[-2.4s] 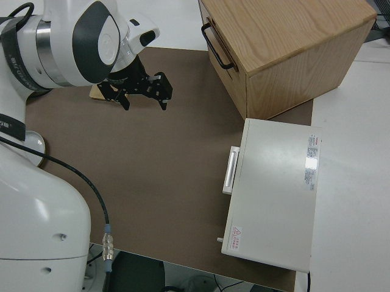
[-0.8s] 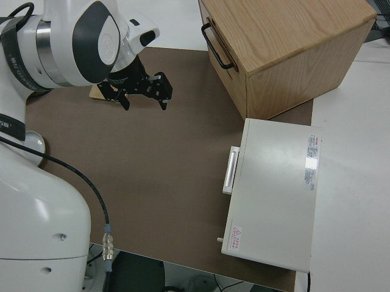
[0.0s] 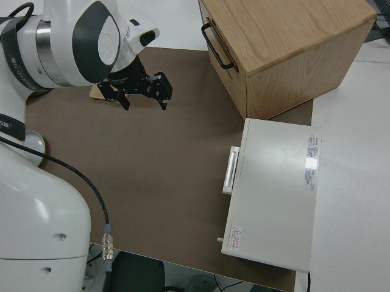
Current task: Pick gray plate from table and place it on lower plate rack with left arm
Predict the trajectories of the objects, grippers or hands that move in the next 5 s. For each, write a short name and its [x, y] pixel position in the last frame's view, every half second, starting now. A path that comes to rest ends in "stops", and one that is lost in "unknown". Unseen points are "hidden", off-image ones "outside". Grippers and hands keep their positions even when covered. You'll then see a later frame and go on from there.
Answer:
gray plate: [23, 151] [17, 144] [10, 137] [4, 131] hidden hidden hidden hidden hidden hidden hidden

